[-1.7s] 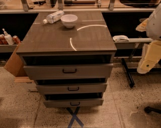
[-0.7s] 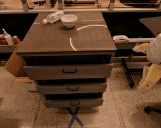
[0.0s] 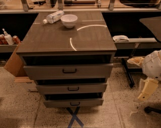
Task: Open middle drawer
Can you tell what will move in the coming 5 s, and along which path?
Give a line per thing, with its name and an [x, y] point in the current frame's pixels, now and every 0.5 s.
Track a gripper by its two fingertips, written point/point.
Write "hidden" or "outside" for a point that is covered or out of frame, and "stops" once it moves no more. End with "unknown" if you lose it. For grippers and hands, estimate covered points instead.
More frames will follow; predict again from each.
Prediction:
robot gripper: [128, 61]/[137, 101] [122, 72]/[132, 111] [117, 80]/[126, 117] [113, 84]/[120, 120] [109, 85]/[112, 117] [106, 86]/[108, 115] [103, 86]/[105, 113] [98, 84]/[102, 111] [93, 84]/[97, 110] [91, 84]/[94, 109] [90, 83]/[92, 107]

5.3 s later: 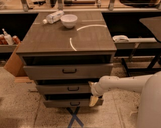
gray drawer with black handle: [72, 87] [72, 87] [72, 87] [72, 90] [71, 93] [71, 95] stops
robot gripper: [89, 82]/[91, 106] [88, 82]/[89, 104] [87, 82]/[87, 101] [87, 87]/[87, 97] [89, 93]/[89, 98] [91, 97]/[91, 99] [91, 97]/[91, 100] [91, 89]/[92, 109] [90, 89]/[94, 116] [89, 95]/[93, 118] [88, 99]/[91, 114]

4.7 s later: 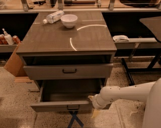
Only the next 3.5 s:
gray drawer with black handle: [71, 96] [71, 96] [71, 99] stops
robot gripper: [88, 97]/[93, 117] [88, 100]/[90, 113] [89, 107]/[90, 113] [89, 109]/[90, 115] [90, 109]/[90, 115] [90, 109]/[90, 115] [90, 102]/[94, 119] [91, 95]/[97, 122]

